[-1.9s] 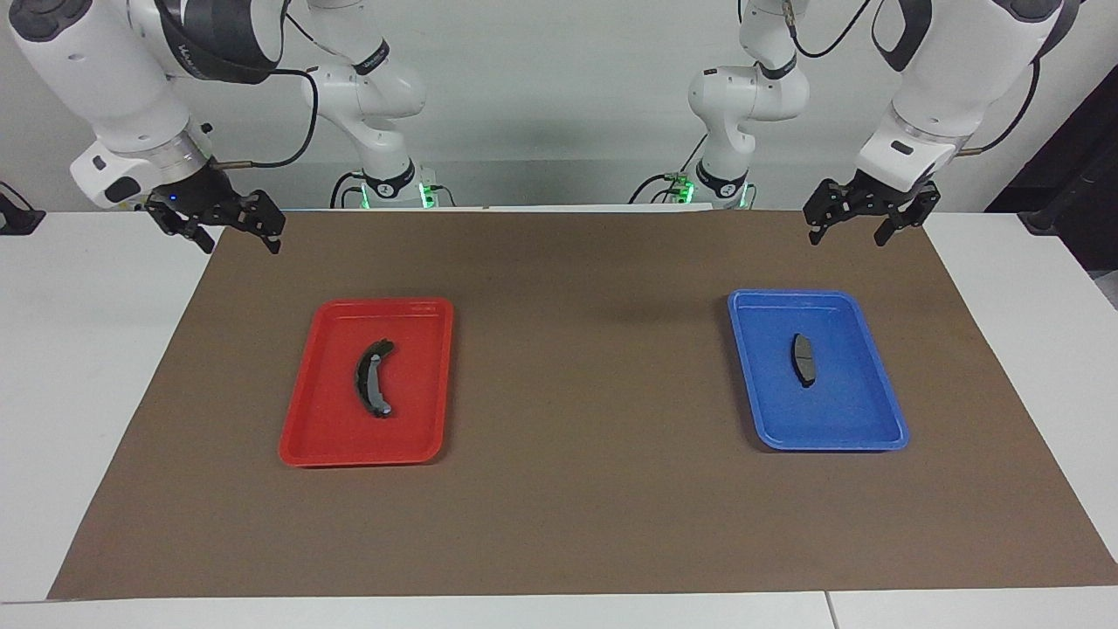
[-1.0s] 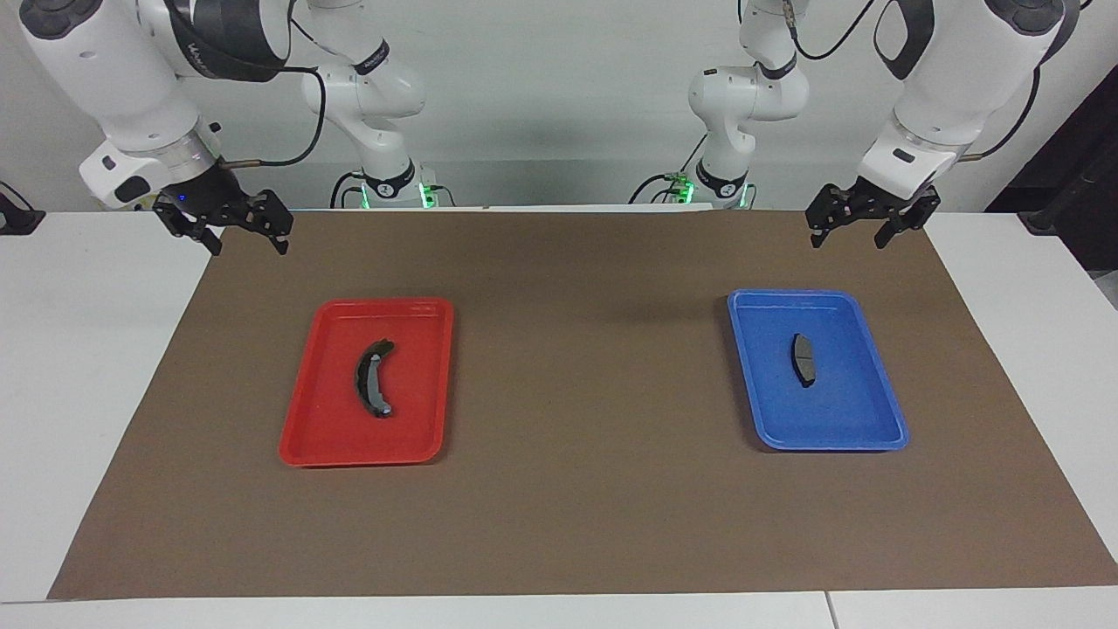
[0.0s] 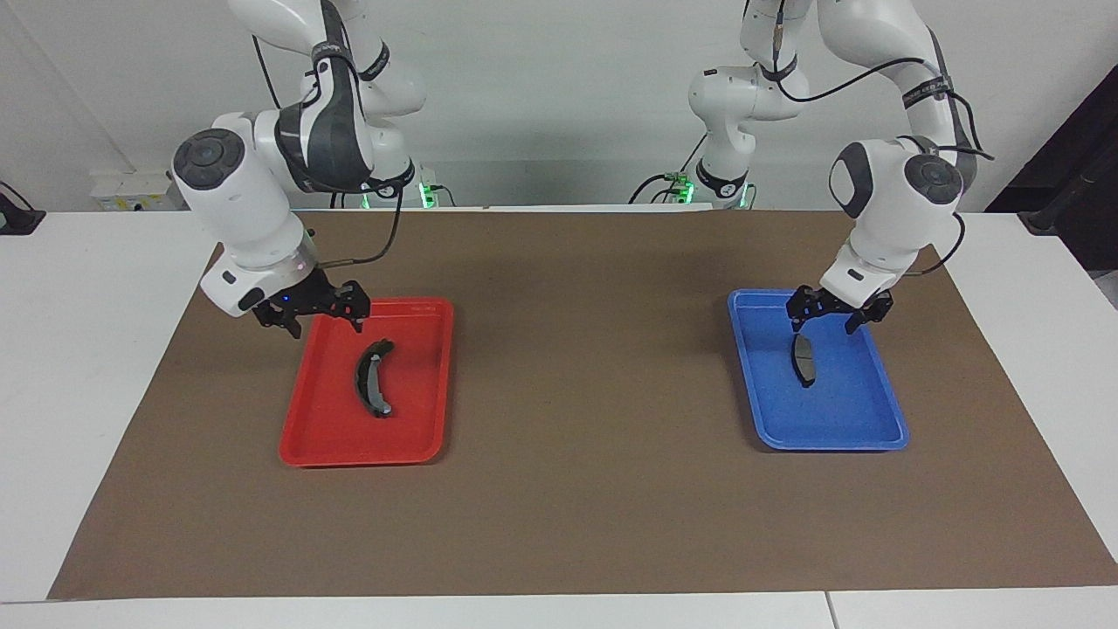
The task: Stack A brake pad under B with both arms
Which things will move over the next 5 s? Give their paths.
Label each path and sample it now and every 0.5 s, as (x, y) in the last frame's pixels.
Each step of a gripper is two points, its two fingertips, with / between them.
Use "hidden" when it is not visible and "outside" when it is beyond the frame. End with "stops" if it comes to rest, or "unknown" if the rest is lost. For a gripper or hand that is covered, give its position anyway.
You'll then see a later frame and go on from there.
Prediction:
long curved brake shoe: (372, 377) (372, 377) (372, 377) (372, 377) (372, 377) (373, 378) (363, 369) (347, 352) (324, 325) (317, 315) (317, 314)
small dark brake pad: (804, 360) (804, 360) (804, 360) (807, 360) (815, 358) (791, 349) (705, 339) (607, 332) (563, 348) (551, 357) (550, 362)
robot's left gripper: (800, 327)/(850, 329) (785, 357)/(831, 357) (784, 363)/(828, 362) (795, 362)/(816, 362) (800, 360)/(820, 360) (792, 349)/(814, 348) (667, 328)/(690, 324) (587, 329)/(608, 325) (547, 356)/(568, 352) (537, 364)/(556, 360) (538, 369)/(558, 365)
robot's right gripper: (299, 332)/(356, 328) (332, 360)/(380, 356) (346, 378)/(385, 375) (351, 383)/(388, 380) (353, 383)/(385, 380) (358, 383)/(380, 381) (354, 378)/(376, 376) (335, 362)/(360, 357) (299, 326)/(326, 321) stops

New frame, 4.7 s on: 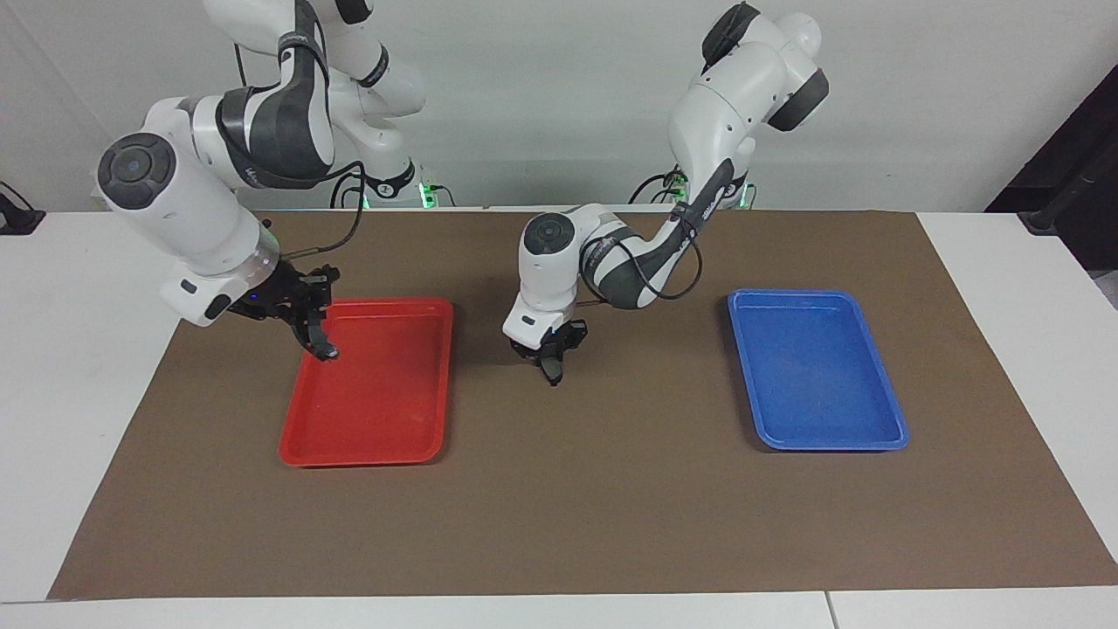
long curved brake shoe: (316, 314) (317, 314) (341, 316) (401, 319) (480, 326) (542, 350) (556, 366) stops
robot's left gripper: (537, 365)/(556, 361) (539, 377)/(565, 371) (551, 381)/(596, 369) (614, 352)/(667, 339) (742, 294)/(803, 285) (835, 250)/(896, 248) (826, 259)/(884, 258) (823, 261)/(881, 260) (820, 262)/(878, 262) (825, 247)/(885, 248) (827, 235)/(888, 236)
robot's right gripper: (295, 320)/(322, 314) (295, 320)/(322, 314) (314, 321)/(341, 315) (379, 323)/(406, 317) (463, 331)/(489, 326) (520, 360)/(544, 355) (528, 374)/(550, 370) (537, 368)/(558, 364) stops

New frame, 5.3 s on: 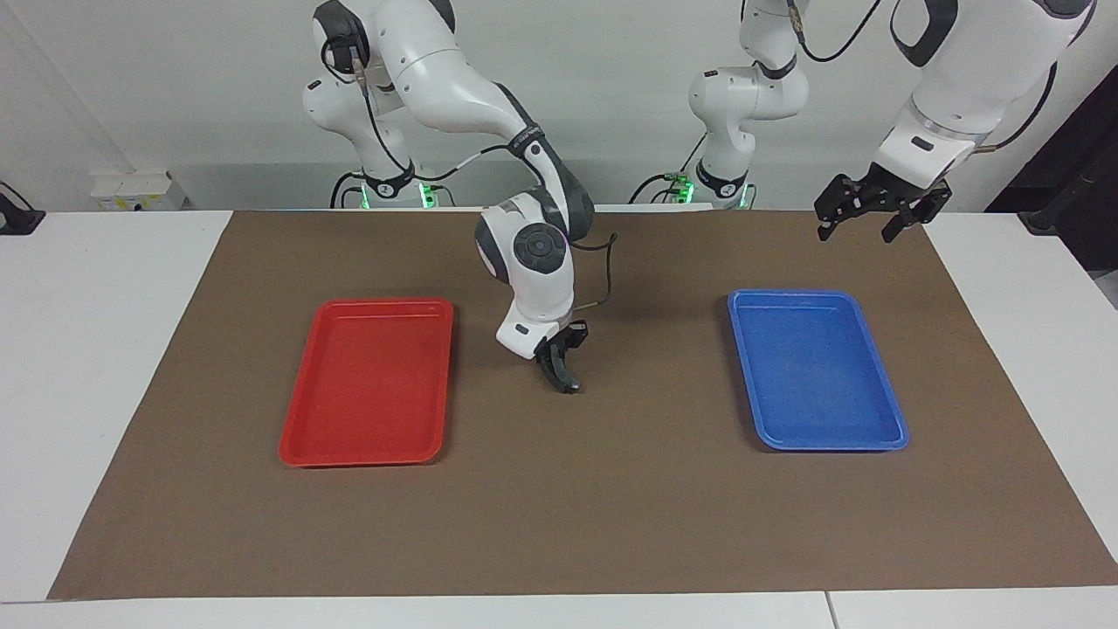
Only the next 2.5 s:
robot's right gripper: (539, 360)/(560, 357) (523, 357)/(570, 350) (437, 344)/(490, 343) (325, 304)/(381, 311) (241, 257)/(300, 264) (230, 254)/(291, 258)

